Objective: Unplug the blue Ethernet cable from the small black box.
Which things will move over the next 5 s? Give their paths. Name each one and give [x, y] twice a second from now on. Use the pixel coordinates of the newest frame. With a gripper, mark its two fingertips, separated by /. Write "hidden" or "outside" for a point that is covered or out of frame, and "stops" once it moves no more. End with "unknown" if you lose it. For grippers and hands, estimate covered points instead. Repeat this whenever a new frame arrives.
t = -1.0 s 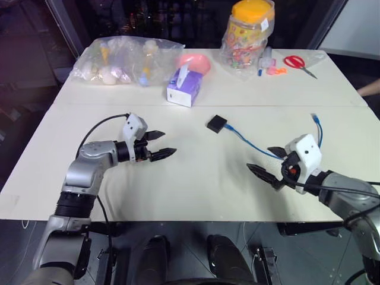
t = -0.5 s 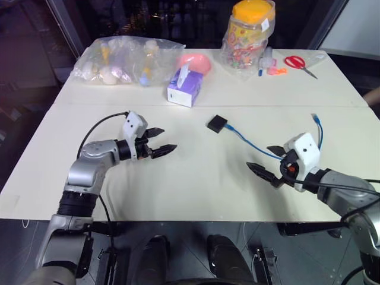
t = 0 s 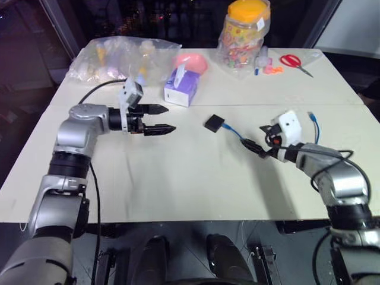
small black box: [214, 123] [208, 122] [209, 120] [199, 111] [196, 106] [199, 103] [209, 94] [219, 85] [214, 94] [207, 103] [208, 107]
blue Ethernet cable: [279, 144] [273, 141] [273, 139] [269, 132] [268, 131] [269, 129] [276, 114] [283, 100] [293, 108] [307, 117] [306, 125]
left gripper: [169, 110]/[176, 128] [165, 124]/[173, 143] [164, 113]/[174, 127] [188, 100]/[191, 108] [197, 99]/[198, 103] [199, 99]/[200, 102] [208, 91]/[209, 91] [216, 83]/[218, 80] [212, 91]/[214, 90] [207, 101]/[209, 100] [208, 106]/[211, 104]
right gripper: [239, 139]/[259, 127] [216, 130]/[230, 118] [219, 121]/[223, 116] [212, 109]/[214, 104] [209, 110]/[213, 98] [211, 112]/[218, 93] [221, 93]/[226, 85] [232, 74]/[234, 77] [240, 84]/[242, 86] [250, 95]/[253, 97] [249, 110]/[252, 112]

